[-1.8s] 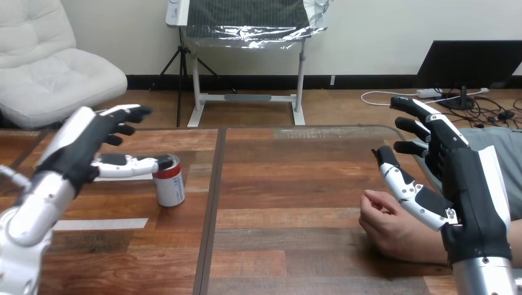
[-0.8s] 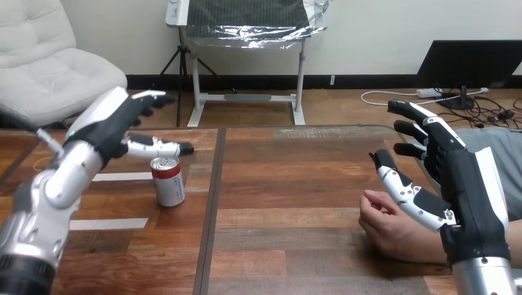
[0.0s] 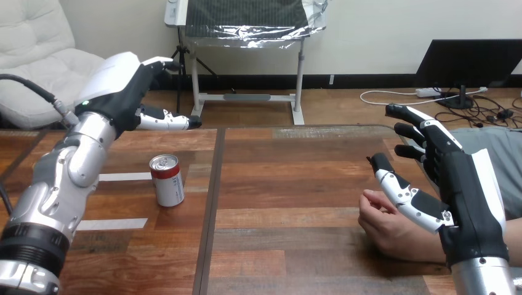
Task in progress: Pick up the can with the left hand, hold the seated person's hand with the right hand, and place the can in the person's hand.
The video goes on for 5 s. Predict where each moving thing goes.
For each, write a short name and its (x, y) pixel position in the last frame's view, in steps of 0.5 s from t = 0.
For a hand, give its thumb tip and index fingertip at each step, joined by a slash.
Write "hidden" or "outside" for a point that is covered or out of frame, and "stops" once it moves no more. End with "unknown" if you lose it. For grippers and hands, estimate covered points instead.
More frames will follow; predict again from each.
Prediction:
left robot hand: (201, 122)/(183, 66) (201, 127)/(184, 71) (196, 142)/(179, 88) (195, 148)/(179, 98) (197, 158)/(179, 111) (204, 162)/(184, 115) (210, 164)/(189, 115) (214, 164)/(193, 113) (213, 167)/(192, 117) (213, 170)/(191, 120) (211, 172)/(189, 123)
right robot hand: (373, 156)/(386, 109) (372, 156)/(384, 109) (370, 160)/(381, 112) (369, 161)/(378, 115) (369, 162)/(377, 117) (371, 162)/(378, 119) (370, 163)/(376, 120) (371, 165)/(376, 121) (369, 165)/(375, 121) (368, 165)/(373, 120) (367, 167)/(371, 122)

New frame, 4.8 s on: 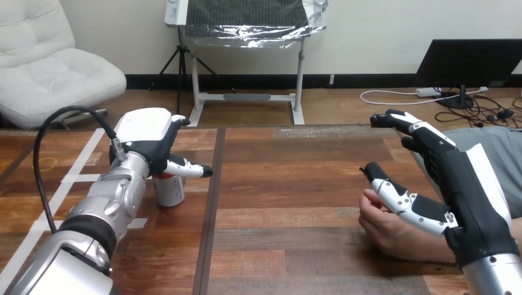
red and white can: (169, 180) (169, 180) (169, 180) (169, 180) (169, 181) (169, 181) (173, 183) (178, 184) (180, 185) stops
left robot hand: (212, 172)/(190, 122) (210, 173)/(188, 124) (210, 175)/(185, 128) (209, 181)/(183, 135) (209, 189)/(184, 144) (210, 197)/(186, 152) (216, 199)/(192, 153) (220, 200)/(198, 153) (222, 201)/(201, 153) stops
right robot hand: (366, 165)/(371, 121) (367, 168)/(370, 123) (366, 170)/(370, 125) (365, 172)/(368, 128) (365, 173)/(367, 130) (365, 174)/(366, 132) (366, 174)/(366, 133) stops

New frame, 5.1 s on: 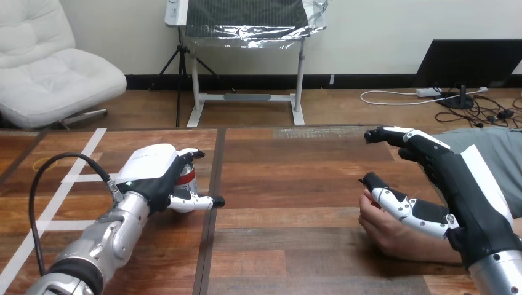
red and white can: (183, 187) (183, 187) (181, 189) (180, 190) (178, 191) (176, 192) (175, 192) (176, 199) stops
left robot hand: (224, 202)/(204, 155) (222, 201)/(204, 157) (212, 202)/(201, 163) (204, 206)/(199, 167) (198, 210)/(196, 173) (194, 213)/(193, 177) (193, 213)/(193, 177) (193, 216)/(189, 184) stops

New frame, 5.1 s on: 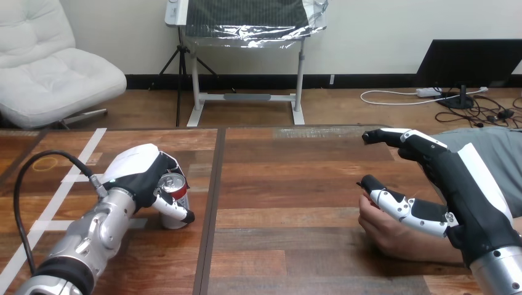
red and white can: (174, 200) (178, 200) (189, 185) (202, 169) (218, 151) (233, 139) (248, 128) (259, 121) (264, 119) stops
left robot hand: (193, 218)/(188, 187) (197, 217)/(192, 185) (209, 203)/(203, 171) (223, 185)/(215, 153) (239, 169)/(231, 135) (255, 157)/(247, 124) (272, 147)/(263, 113) (282, 141)/(273, 106) (288, 138)/(279, 103) stops
right robot hand: (363, 178)/(364, 138) (363, 178)/(364, 137) (362, 180)/(364, 136) (362, 181)/(365, 135) (362, 184)/(367, 136) (367, 187)/(374, 136) (373, 190)/(381, 135) (383, 199)/(391, 136) (387, 205)/(397, 134) (388, 206)/(397, 133) (390, 206)/(400, 131)

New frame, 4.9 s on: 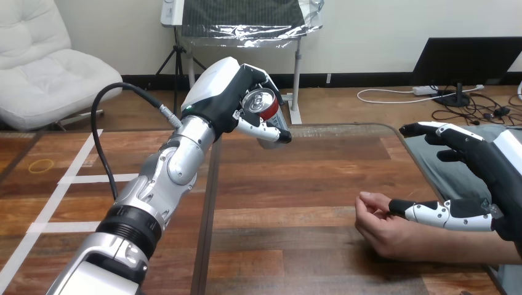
red and white can: (266, 119) (266, 119) (266, 119) (266, 119) (266, 119) (266, 119) (266, 119) (266, 120) (270, 123) (281, 126) (296, 127)
left robot hand: (291, 138)/(282, 103) (291, 138)/(282, 103) (290, 138)/(282, 103) (290, 139)/(281, 103) (290, 139)/(281, 103) (290, 139)/(281, 103) (290, 139)/(281, 103) (290, 140)/(282, 104) (294, 142)/(286, 108) (305, 144)/(297, 111) (319, 146)/(312, 112)
right robot hand: (390, 205)/(400, 130) (390, 207)/(400, 131) (389, 208)/(399, 133) (390, 209)/(399, 134) (390, 212)/(397, 137) (389, 216)/(394, 142) (398, 236)/(392, 155) (421, 242)/(406, 162) (439, 247)/(421, 169) (449, 255)/(427, 177) (456, 263)/(430, 185)

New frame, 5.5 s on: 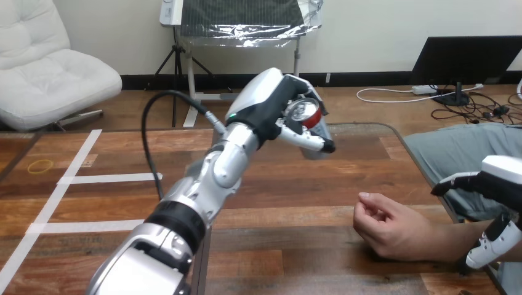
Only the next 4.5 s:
red and white can: (310, 129) (325, 126) (338, 122) (349, 117) (356, 112) (361, 107) stops
left robot hand: (334, 147)/(326, 113) (349, 145)/(341, 110) (363, 141)/(355, 106) (375, 137)/(367, 102) (382, 132)/(374, 95) (388, 127)/(380, 91) stops
right robot hand: (462, 271)/(432, 192) (461, 274)/(431, 196) (462, 275)/(430, 198) (463, 276)/(430, 200) (465, 275)/(429, 201) (466, 274)/(429, 202) (466, 274)/(430, 206) (469, 278)/(433, 212) (470, 287)/(435, 219) (468, 294)/(438, 223)

